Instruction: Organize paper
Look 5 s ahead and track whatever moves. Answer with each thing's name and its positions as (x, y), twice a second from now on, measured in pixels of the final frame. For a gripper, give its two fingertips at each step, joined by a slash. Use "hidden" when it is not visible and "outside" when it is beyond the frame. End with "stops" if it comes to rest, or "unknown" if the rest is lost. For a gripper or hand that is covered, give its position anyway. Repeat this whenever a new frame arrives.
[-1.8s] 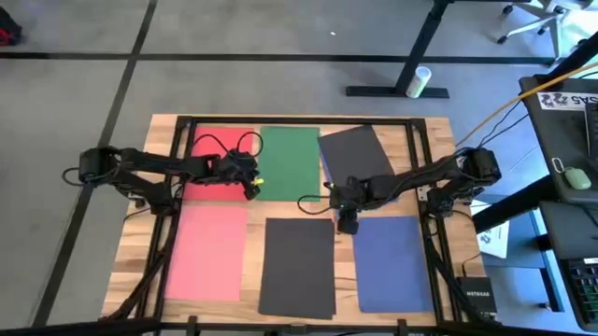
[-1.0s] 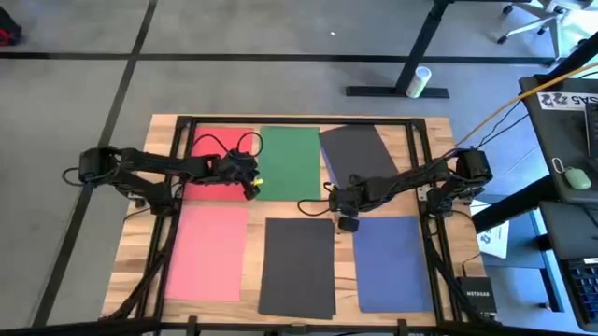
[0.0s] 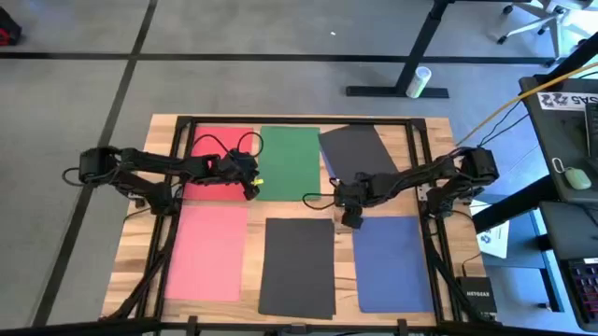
black paper sheet: (360, 163) (360, 163) (358, 167) (347, 182) (329, 203) (322, 207) (320, 207) (319, 208) (314, 213) (307, 220) (300, 227)
left gripper: (259, 179)/(259, 172) (259, 179)/(259, 172) (259, 179)/(259, 172) (260, 182)/(260, 174) (269, 202)/(269, 196) (285, 228)/(286, 222) (299, 230)/(300, 223) (301, 226)/(302, 220) (298, 230)/(299, 227) (289, 242)/(290, 239) (278, 256)/(280, 252)
right gripper: (341, 202)/(340, 196) (342, 201)/(341, 198) (338, 201)/(338, 198) (329, 209)/(328, 206) (316, 222)/(315, 219) (313, 225)/(312, 222) (312, 225)/(311, 222) (312, 225)/(311, 222) (313, 229)/(312, 218) (323, 230)/(321, 216) (335, 230)/(333, 214)

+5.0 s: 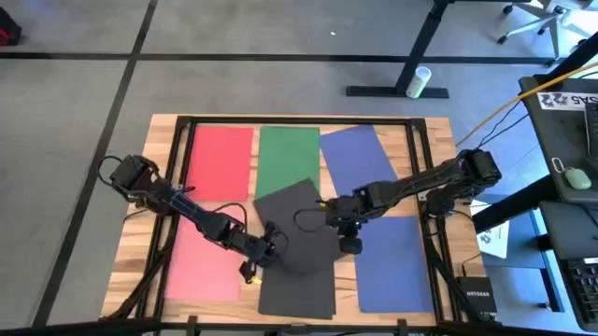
black paper sheet: (300, 227) (296, 232) (300, 235) (306, 241) (306, 245) stops
left gripper: (278, 256)/(280, 252) (276, 262)/(278, 259) (273, 262)/(277, 255) (267, 264)/(274, 249) (258, 274)/(264, 260) (256, 279)/(262, 265) (258, 281)/(265, 267) (263, 282)/(268, 269) (266, 284)/(271, 270) (264, 282)/(269, 269) (268, 261)/(271, 247)
right gripper: (335, 230)/(333, 214) (337, 234)/(335, 218) (338, 247)/(335, 232) (340, 259)/(336, 244) (341, 261)/(337, 246) (343, 266)/(339, 251) (346, 272)/(341, 257) (343, 273)/(338, 259) (338, 278)/(334, 263) (343, 272)/(339, 257) (342, 259)/(339, 244)

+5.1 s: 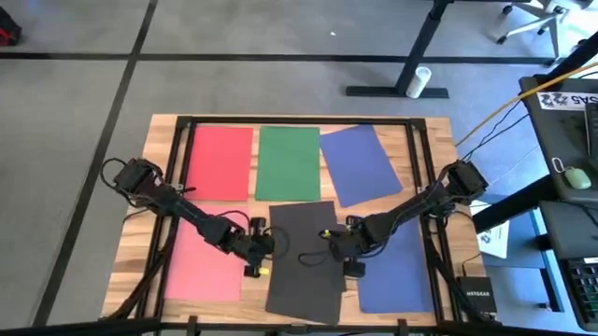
left gripper: (269, 256)/(272, 242) (268, 256)/(271, 243) (268, 256)/(270, 243) (267, 256)/(270, 243) (267, 256)/(270, 243) (267, 256)/(270, 243) (266, 258)/(269, 245) (266, 259)/(268, 246) (264, 260)/(267, 247) (264, 261)/(267, 248) (257, 273)/(262, 259)
right gripper: (341, 256)/(338, 241) (338, 248)/(335, 233) (339, 243)/(336, 228) (339, 239)/(336, 224) (336, 236)/(334, 221) (335, 226)/(333, 211) (326, 202)/(326, 187) (325, 202)/(325, 187) (325, 205)/(325, 190) (327, 210)/(326, 195) (328, 211)/(327, 196)

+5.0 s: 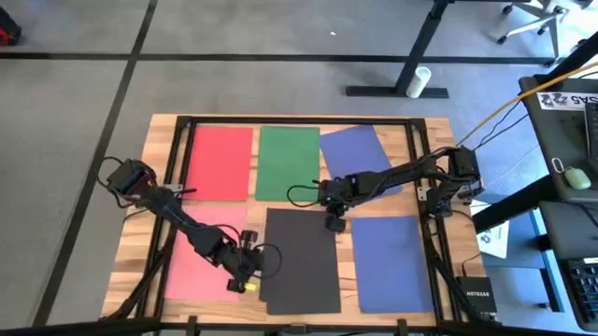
left gripper: (257, 273)/(262, 259) (259, 276)/(264, 262) (261, 279)/(266, 266) (263, 283)/(268, 270) (264, 284)/(269, 271) (264, 285)/(269, 272) (260, 290)/(265, 276) (262, 294)/(267, 281) stops
right gripper: (328, 211)/(327, 196) (328, 211)/(327, 196) (328, 212)/(327, 197) (328, 212)/(327, 197) (328, 212)/(327, 197) (334, 218)/(332, 203) (342, 265)/(338, 250) (342, 286)/(338, 271) stops

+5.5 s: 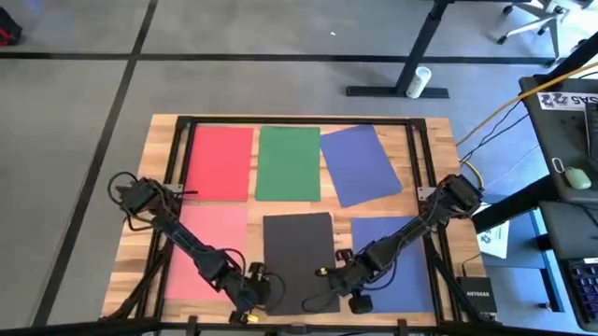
right gripper: (339, 290)/(335, 275) (340, 306)/(335, 291) (334, 308)/(328, 294) (327, 310)/(322, 296) (320, 313)/(316, 299) (320, 312)/(315, 298) (321, 313)/(317, 299) (336, 322)/(330, 307) (352, 321)/(348, 306) (358, 315)/(354, 304) (360, 311)/(358, 304)

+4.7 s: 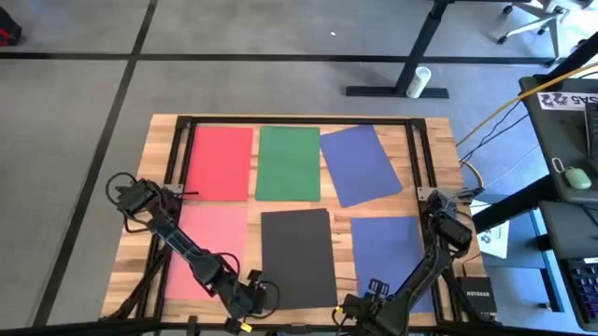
blue paper sheet: (391, 264) (391, 262) (373, 255) (359, 246) (345, 241) (322, 226) (324, 182) (347, 148) (355, 149) stops
right gripper: (360, 314)/(357, 303) (361, 310)/(359, 305) (355, 304)/(354, 300) (349, 288)/(348, 284) (339, 273)/(338, 270) (327, 246)/(326, 243) (333, 190)/(333, 187) (346, 152)/(346, 148) (341, 160)/(341, 154) (340, 184)/(340, 170) (337, 200)/(337, 183)

